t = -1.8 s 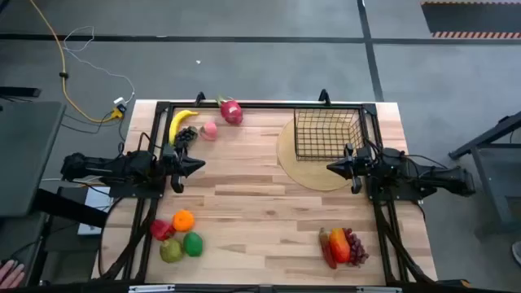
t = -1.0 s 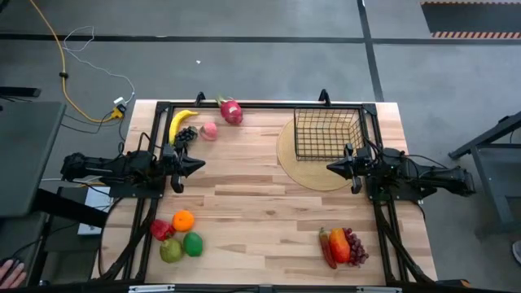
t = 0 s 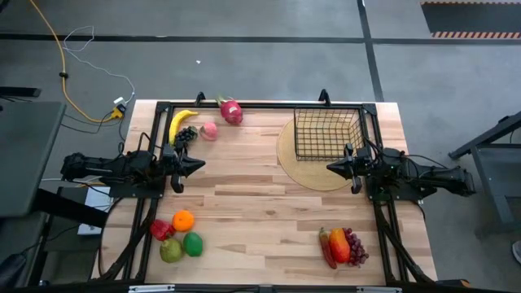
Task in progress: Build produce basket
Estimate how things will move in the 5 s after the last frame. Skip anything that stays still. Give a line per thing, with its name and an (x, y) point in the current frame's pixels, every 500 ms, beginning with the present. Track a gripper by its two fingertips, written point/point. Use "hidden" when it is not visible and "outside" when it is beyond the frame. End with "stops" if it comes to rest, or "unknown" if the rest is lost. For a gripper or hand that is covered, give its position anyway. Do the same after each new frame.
robot's left gripper: (205, 163)/(205, 163) (205, 163)/(205, 163) (205, 163)/(205, 163) (205, 163)/(205, 163) (205, 163)/(205, 163) (205, 163)/(205, 163) (205, 163)/(205, 163) (205, 163)/(205, 163) (205, 162)/(205, 162) (202, 147)/(203, 152) (199, 119)/(212, 132)

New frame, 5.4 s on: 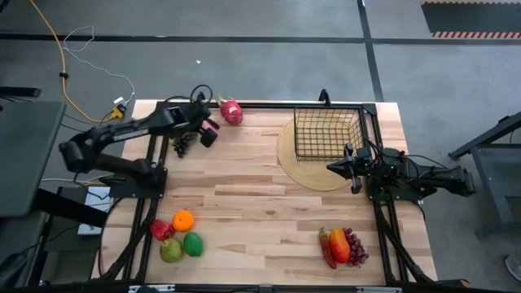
pink peach: (209, 130) (209, 130) (208, 132) (207, 133) hidden hidden (301, 132) (310, 137) (323, 142) (334, 135) (343, 130)
robot's left gripper: (196, 120)/(209, 131) (201, 120)/(215, 128) (201, 125)/(214, 133) (199, 128)/(209, 133) (226, 112)/(233, 118) (277, 120)/(279, 130) (302, 125)/(307, 135) (304, 124)/(309, 137) (300, 120)/(306, 136) (261, 139)/(263, 156) (225, 149)/(224, 168)

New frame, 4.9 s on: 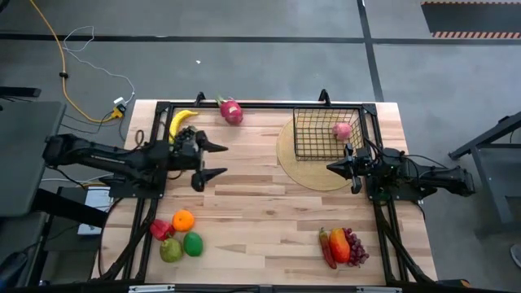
red chili pepper: (327, 248) (327, 248) (327, 248) (327, 248) (327, 248) (327, 248) (327, 248) (327, 247) (327, 245) hidden (291, 177)
robot's left gripper: (227, 149)/(227, 168) (225, 153)/(224, 172) (225, 159)/(223, 177) (225, 157)/(223, 175) (225, 157)/(223, 175) (225, 157)/(223, 175) (225, 157)/(223, 174) (225, 159)/(224, 175) (225, 159)/(224, 175) (225, 158)/(223, 176) (223, 151)/(223, 170)
robot's right gripper: (326, 167)/(326, 167) (328, 165)/(328, 165) (335, 166)/(335, 166) (308, 179)/(308, 178) (323, 216)/(329, 209) (317, 238)/(326, 228) (319, 243)/(329, 234) (320, 240)/(325, 235) (305, 231)/(308, 226) (293, 200)/(295, 194) (291, 172)/(291, 166)

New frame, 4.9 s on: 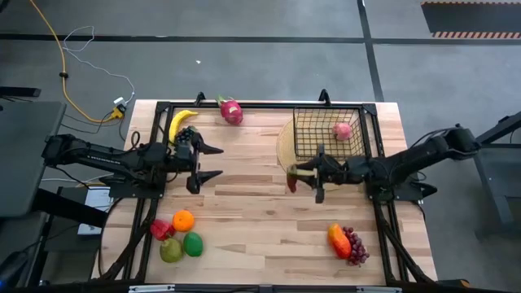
red chili pepper: (291, 178) (291, 172) (310, 122) (306, 140) (303, 142) stops
robot's right gripper: (291, 174)/(291, 168) (289, 166)/(290, 159) (307, 111)/(311, 109) (302, 131)/(306, 129) (299, 135)/(304, 134) (300, 136)/(309, 131) (297, 145)/(303, 136) (298, 165)/(298, 151) (298, 166)/(298, 152) (301, 183)/(303, 170) (333, 223)/(342, 213)

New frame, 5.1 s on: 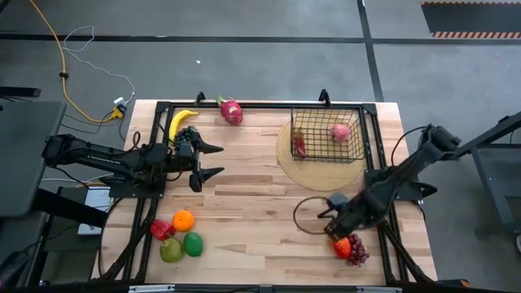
red-orange mango: (339, 242) (340, 242) (342, 243) (315, 218) (281, 187) (272, 164) (282, 150) (303, 149) (325, 149) (337, 149) (336, 149)
robot's right gripper: (335, 230)/(345, 221) (333, 239)/(345, 232) (334, 237)/(345, 230) (322, 225)/(328, 218) (269, 193)/(270, 182) (270, 174)/(270, 164) (286, 138)/(292, 130) (325, 139)/(329, 131) (331, 151)/(334, 142) (330, 151)/(333, 142) (332, 151)/(337, 140)

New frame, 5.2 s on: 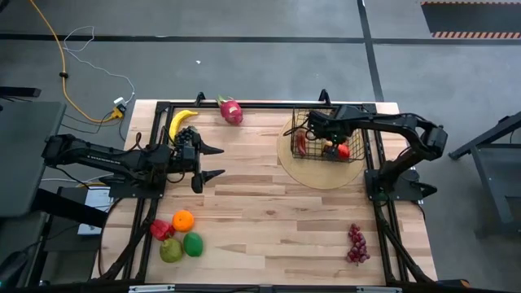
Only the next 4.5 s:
black grape bunch: (184, 141) (184, 141) (184, 141) (184, 141) (184, 141) (184, 141) (184, 141) (185, 140) (189, 138) (193, 135)
robot's left gripper: (224, 152)/(225, 170) (224, 151)/(225, 169) (224, 150)/(225, 169) (224, 150)/(225, 169) (224, 150)/(225, 169) (216, 132)/(225, 146) (191, 118)/(205, 126) (184, 130)/(197, 138) (185, 130)/(193, 135) (191, 130)/(192, 131)
robot's right gripper: (333, 149)/(339, 136) (314, 137)/(321, 124) (305, 152)/(305, 136) (306, 161)/(304, 145) stops

